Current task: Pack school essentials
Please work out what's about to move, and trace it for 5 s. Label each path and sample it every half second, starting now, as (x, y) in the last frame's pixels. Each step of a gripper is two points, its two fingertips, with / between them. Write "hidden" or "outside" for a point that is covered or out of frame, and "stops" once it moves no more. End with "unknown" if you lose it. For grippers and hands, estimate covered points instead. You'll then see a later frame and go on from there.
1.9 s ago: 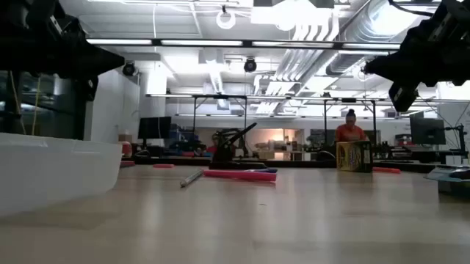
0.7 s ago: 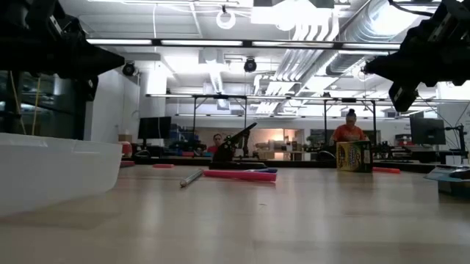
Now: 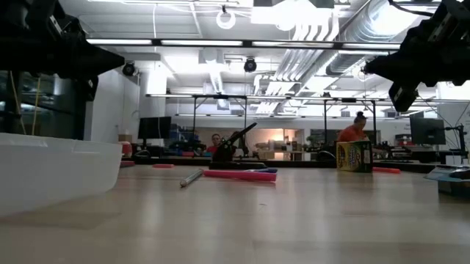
robot's left gripper: (124, 48)/(124, 48) (124, 48)/(124, 48) (124, 48)/(124, 48) (124, 48)/(124, 48) (124, 48)/(124, 48) (125, 39)/(125, 39) outside outside stops
robot's right gripper: (365, 71)/(365, 71) (365, 71)/(365, 71) (365, 71)/(365, 71) (361, 43)/(361, 43) (364, 1)/(364, 1) (340, 26)/(340, 26) (340, 10)/(340, 10) (336, 15)/(336, 16) (325, 75)/(340, 81) (340, 121)/(362, 120) (343, 145)/(364, 143)

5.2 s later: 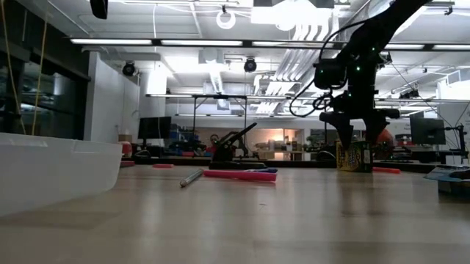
yellow Crayola crayon box: (354, 156) (354, 156) (354, 156) (354, 156) (341, 132) (319, 88) (285, 10) hidden hidden hidden hidden
robot's right gripper: (347, 151)/(368, 149) (349, 151)/(365, 151) (352, 151)/(362, 151) (352, 151)/(362, 151) (353, 151)/(361, 150) (317, 75)/(322, 79) outside/(281, 2) outside outside outside outside

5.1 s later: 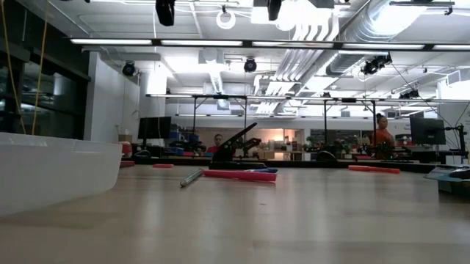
yellow Crayola crayon box: hidden hidden hidden hidden hidden hidden hidden (68, 2) (67, 3) (56, 39) (40, 98)
robot's right gripper: outside outside outside outside outside outside outside outside outside outside/(285, 10) outside/(286, 12)

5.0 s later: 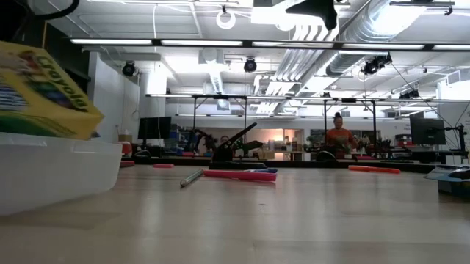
yellow Crayola crayon box: (40, 98) (40, 110) (37, 124) (33, 137) (38, 146) (48, 169) (48, 169) (48, 169) (48, 170) (54, 170) (59, 170)

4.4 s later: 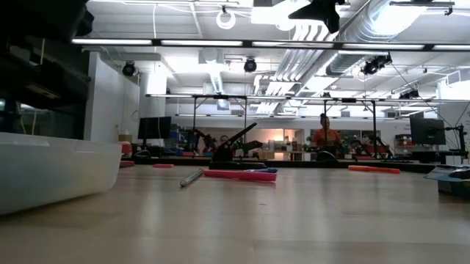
yellow Crayola crayon box: (53, 170) (58, 170) (62, 170) stops
robot's right gripper: (284, 1)/(288, 18) (284, 1)/(288, 18) (284, 1)/(288, 18) outside/(288, 17) outside outside outside/(271, 1) outside/(291, 20) (423, 82)/(412, 110) (428, 146)/(419, 169) (433, 147)/(422, 170)

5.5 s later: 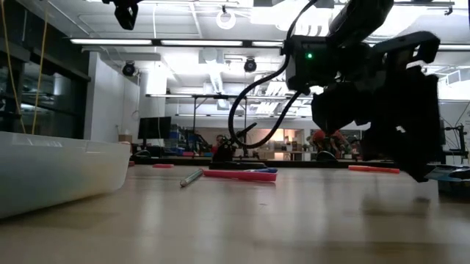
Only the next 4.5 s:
green and yellow marker box: (455, 181) (461, 182) (462, 182) (462, 182) (460, 178) (455, 167) (449, 157) (387, 165) (355, 175) (370, 174)
robot's right gripper: (441, 155)/(430, 178) (454, 157)/(440, 180) (459, 171)/(443, 191) (459, 180)/(446, 197) (451, 190)/(449, 192) (449, 178)/(449, 178) (400, 142)/(400, 142) (301, 135)/(301, 135) (310, 162)/(310, 162) (335, 158)/(335, 158)

